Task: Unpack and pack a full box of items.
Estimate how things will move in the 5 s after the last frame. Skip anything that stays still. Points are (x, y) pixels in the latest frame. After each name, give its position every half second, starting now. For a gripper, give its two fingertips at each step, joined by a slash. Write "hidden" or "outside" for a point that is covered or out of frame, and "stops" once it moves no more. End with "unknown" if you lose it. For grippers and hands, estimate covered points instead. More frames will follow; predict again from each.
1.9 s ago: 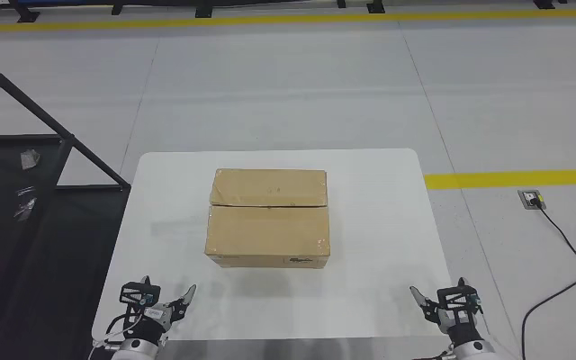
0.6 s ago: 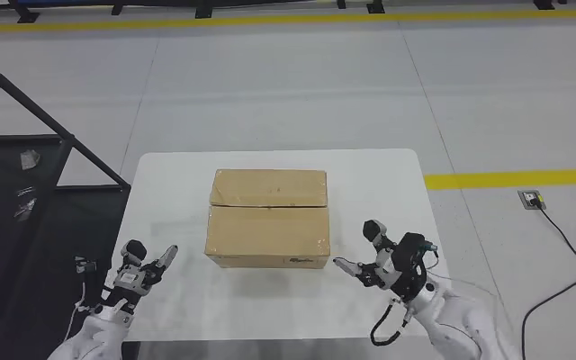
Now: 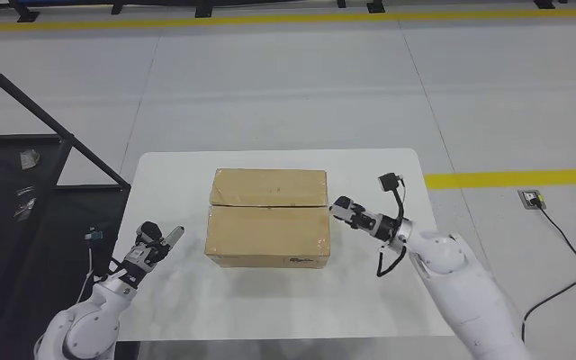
cardboard box: (268, 218) (268, 218) (268, 224) (268, 234) (268, 234) (268, 234) (268, 229) (269, 217) stops
robot's left gripper: (151, 225)/(183, 229) (155, 225)/(187, 230) (172, 234)/(203, 249) (186, 254)/(217, 280) (186, 254)/(217, 280) (186, 254)/(217, 280) (186, 254)/(217, 280) (186, 254)/(217, 280) (186, 254)/(217, 280) (171, 244)/(200, 270) (160, 245)/(186, 268)
robot's right gripper: (331, 209)/(335, 204) (338, 212)/(325, 206) (317, 301)/(311, 274) (325, 264)/(308, 244) (327, 243)/(305, 238) (312, 189)/(304, 220) (310, 149)/(305, 174) (277, 133)/(301, 146) (277, 142)/(309, 153) (259, 166)/(270, 191) (237, 195)/(258, 217)

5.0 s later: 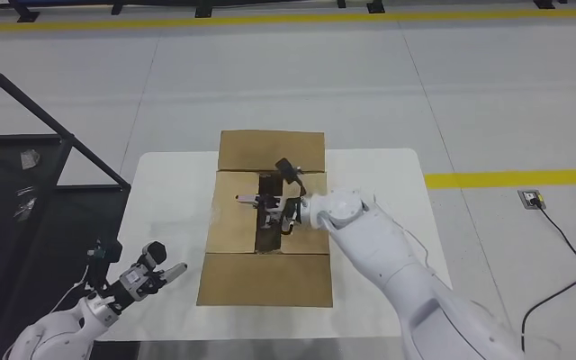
robot's left gripper: (160, 245)/(186, 268) (170, 245)/(201, 273) (187, 234)/(226, 255) (162, 229)/(200, 237) (126, 238)/(164, 236) (128, 238)/(168, 236) (135, 206)/(178, 220) (249, 215)/(278, 232) (258, 216)/(286, 224) (284, 223)/(305, 219) (299, 212)/(317, 212)
robot's right gripper: (237, 195)/(258, 217) (240, 174)/(242, 208) (215, 184)/(223, 215) (217, 183)/(220, 210) (254, 185)/(247, 202) (282, 197)/(266, 207) (289, 224)/(275, 214) (365, 268)/(350, 235) (360, 261)/(346, 232) (392, 257)/(373, 231) (406, 261)/(384, 232)

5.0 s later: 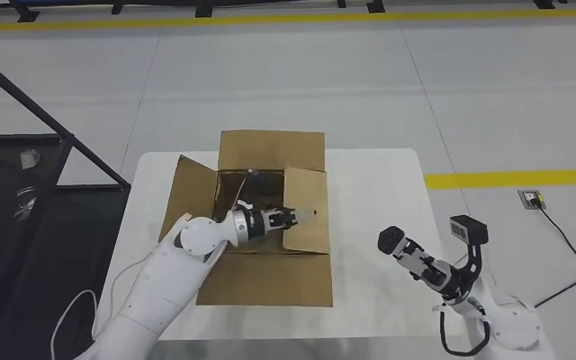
silver metal socket: hidden hidden hidden (297, 218) hidden hidden hidden hidden hidden (272, 188) (289, 168)
robot's left gripper: (297, 214)/(315, 212) (335, 213)/(359, 216) (351, 215)/(380, 216) (281, 167)/(292, 168) (152, 200)/(144, 203) (153, 229)/(144, 232) (162, 233)/(159, 236) (184, 239)/(190, 245) (182, 240)/(188, 246) (189, 235)/(194, 240) (192, 228)/(195, 233)
robot's right gripper: (404, 261)/(382, 233) (429, 261)/(403, 231) (446, 272)/(432, 241) (337, 238)/(363, 201) (262, 229)/(299, 191) (271, 233)/(309, 206) (272, 224)/(311, 205) (275, 222)/(314, 209) (284, 213)/(294, 209) (266, 188)/(274, 184) (267, 161)/(276, 157)

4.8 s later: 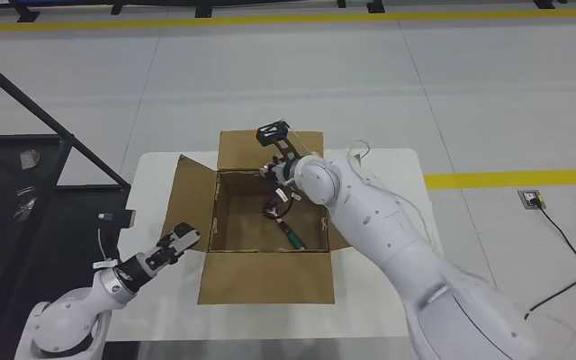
silver metal socket: (266, 171) (335, 163) (395, 184) (395, 211) (395, 218) stops
robot's left gripper: (192, 229)/(196, 235) (192, 227)/(193, 231) (197, 229)/(197, 232) (197, 231)/(199, 234) (196, 231)/(198, 234) (191, 230)/(191, 235) (154, 233)/(142, 238) (159, 236)/(149, 238) (160, 258)/(153, 257) (213, 281)/(208, 274) (220, 287)/(219, 287)
robot's right gripper: (261, 171)/(270, 167) (330, 160)/(341, 157) (393, 178)/(403, 179) (393, 209)/(402, 211) (388, 217)/(400, 219) (369, 163)/(420, 164) (249, 201)/(293, 167) (253, 239)/(291, 212) (252, 231)/(291, 208) stops

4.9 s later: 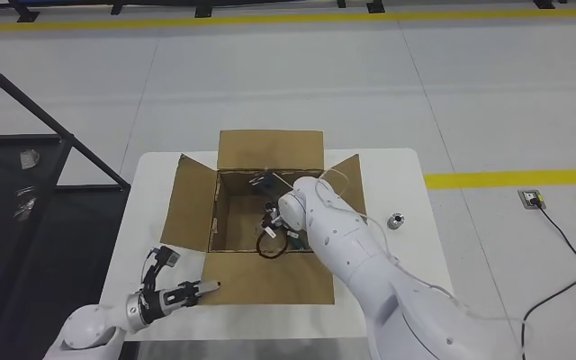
cardboard box: (268, 217) (265, 229) (264, 234) (263, 239) (263, 241) (263, 242) (263, 242) (263, 242) (262, 243) (259, 243) (256, 243)
green-handled ratchet wrench: (285, 227) (284, 238) (283, 242) (283, 247) (283, 247) (283, 248) (283, 248) (283, 248) (282, 249) stops
robot's left gripper: (221, 283)/(220, 282) (218, 301)/(218, 301) (219, 313)/(219, 313) (217, 315)/(217, 315) (218, 317)/(218, 317) (219, 317)/(218, 317) (213, 318)/(207, 319) (220, 324)/(217, 326) (218, 331)/(218, 331) (204, 325)/(204, 325) (203, 328)/(196, 326)
robot's right gripper: (254, 230)/(293, 207) (253, 242)/(292, 217) (259, 246)/(287, 226) (267, 248)/(285, 234) (267, 248)/(286, 234) (262, 252)/(287, 233) (251, 254)/(289, 228) (251, 256)/(288, 228) (252, 255)/(289, 227) (251, 257)/(288, 228) (264, 246)/(284, 232)

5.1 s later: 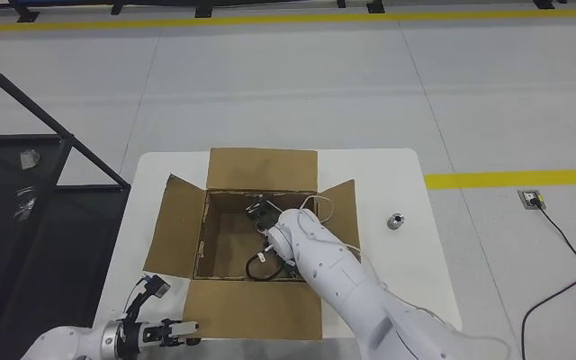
cardboard box: (256, 243) (256, 243) (256, 243) (256, 244) (261, 266) (269, 286) stops
green-handled ratchet wrench: (277, 250) (277, 250) (270, 246) (253, 237) (261, 252) (267, 258) (268, 244) (278, 244) (284, 249) (293, 249) (301, 251)
robot's left gripper: (202, 329)/(194, 326) (201, 327)/(193, 324) (200, 323)/(190, 320) (186, 314)/(175, 316) (168, 305)/(153, 311) (168, 304)/(152, 311) (154, 304)/(134, 321) (115, 275)/(101, 289) (146, 264)/(155, 249) (159, 258)/(173, 244) (179, 242)/(184, 238)
robot's right gripper: (265, 246)/(283, 234) (267, 248)/(279, 240) (273, 247)/(275, 245) (244, 231)/(245, 231) (256, 254)/(257, 253) (260, 254)/(261, 253) (257, 237)/(259, 236) (271, 240)/(272, 238) (276, 248)/(277, 246) (284, 243)/(285, 242) (293, 245)/(294, 244)

